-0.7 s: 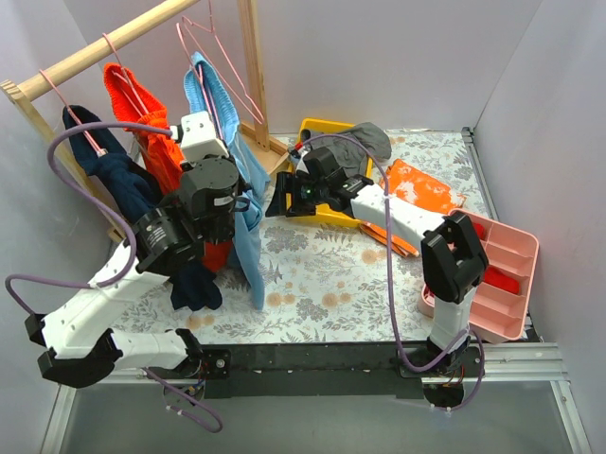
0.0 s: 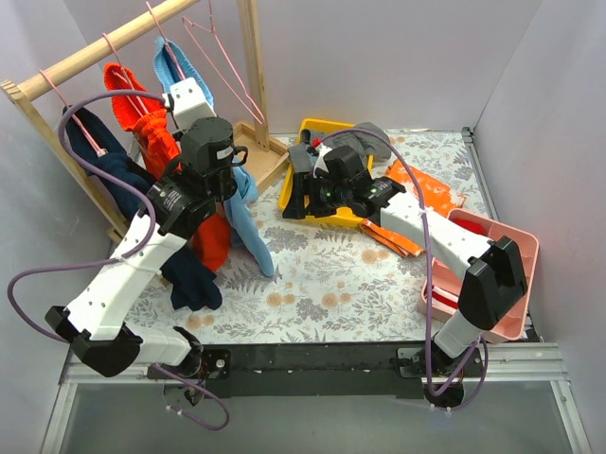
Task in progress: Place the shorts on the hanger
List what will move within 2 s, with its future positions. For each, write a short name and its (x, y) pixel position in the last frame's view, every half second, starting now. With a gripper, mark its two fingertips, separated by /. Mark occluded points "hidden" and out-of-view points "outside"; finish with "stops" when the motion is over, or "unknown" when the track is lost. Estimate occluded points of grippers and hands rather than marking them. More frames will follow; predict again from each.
pink wire hanger: (181, 76) (165, 72) (169, 78) (174, 83) (174, 83)
robot's left gripper: (207, 129)/(213, 127) (194, 119)/(199, 117) (200, 125)/(205, 123) (181, 139)/(220, 122) (225, 124)/(268, 116)
robot's right gripper: (283, 214)/(303, 212) (289, 214)/(310, 210) (294, 217)/(315, 212) (301, 216)/(323, 211) (325, 206)/(351, 203)

